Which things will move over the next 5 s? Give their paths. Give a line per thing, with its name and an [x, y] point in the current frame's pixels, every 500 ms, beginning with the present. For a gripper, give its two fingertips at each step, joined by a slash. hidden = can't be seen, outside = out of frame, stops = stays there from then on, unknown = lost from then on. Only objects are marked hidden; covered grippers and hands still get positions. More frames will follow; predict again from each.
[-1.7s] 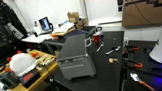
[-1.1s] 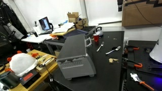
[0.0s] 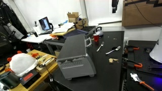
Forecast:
gripper: [115, 11]/[114, 13] [108, 16]/[106, 18] [104, 23]/[100, 25] [102, 28]/[98, 29] [100, 32]/[94, 32] [98, 33]/[93, 33] [98, 33]/[93, 33] [98, 33]/[93, 33] [99, 35]/[93, 35] [98, 36]/[92, 34] [97, 36]/[90, 34]

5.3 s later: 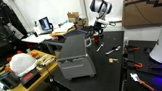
gripper: [97, 37]/[90, 35] [98, 39]/[91, 36] [96, 38]/[89, 35] [95, 39]/[89, 35] [94, 41]/[87, 37] [94, 42]/[88, 37] [95, 43]/[90, 38] [103, 44]/[95, 40] [108, 44]/[100, 41] [105, 46]/[97, 45] [104, 49]/[98, 50]

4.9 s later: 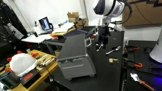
gripper: [104, 49]/[98, 49] [102, 50]/[99, 52] [100, 51]/[96, 53] [99, 53]/[95, 55] [99, 53]/[93, 55] [98, 55]/[90, 55] [98, 57]/[88, 56] [96, 58]/[87, 56] [96, 58]/[90, 57] [96, 54]/[96, 54] [96, 51]/[96, 51]

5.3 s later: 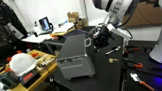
grey toaster oven: [76, 57] [76, 57] [76, 57] [75, 58] [74, 58] [73, 58] [71, 58] [70, 59] [69, 59] stops
gripper: [95, 52]/[95, 52] [95, 53]/[95, 53] [91, 52]/[90, 52] [88, 54]/[88, 54] [87, 54]/[87, 54] [85, 55]/[85, 55] [82, 57]/[82, 57] [79, 59]/[78, 59] [75, 61]/[75, 61] [82, 62]/[77, 62] [98, 59]/[89, 59]

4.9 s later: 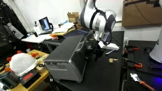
gripper: [95, 61]/[88, 61] [99, 55]/[91, 54] [99, 48]/[90, 45] [98, 42]/[90, 39] [99, 42]/[90, 39] [99, 42]/[90, 39] [99, 41]/[90, 37] [100, 42]/[91, 36] [100, 39]/[92, 33] [100, 40]/[91, 34] [100, 43]/[91, 36]

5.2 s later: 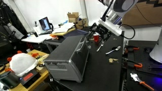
gripper: [99, 42]/[90, 36] [91, 38]/[83, 33] [91, 39]/[83, 33] [93, 38]/[85, 33] [93, 39]/[86, 35] [90, 43]/[83, 40] [89, 45]/[83, 41] [89, 45]/[82, 41] [89, 45]/[82, 41] [92, 44]/[85, 41] [100, 42]/[91, 40]

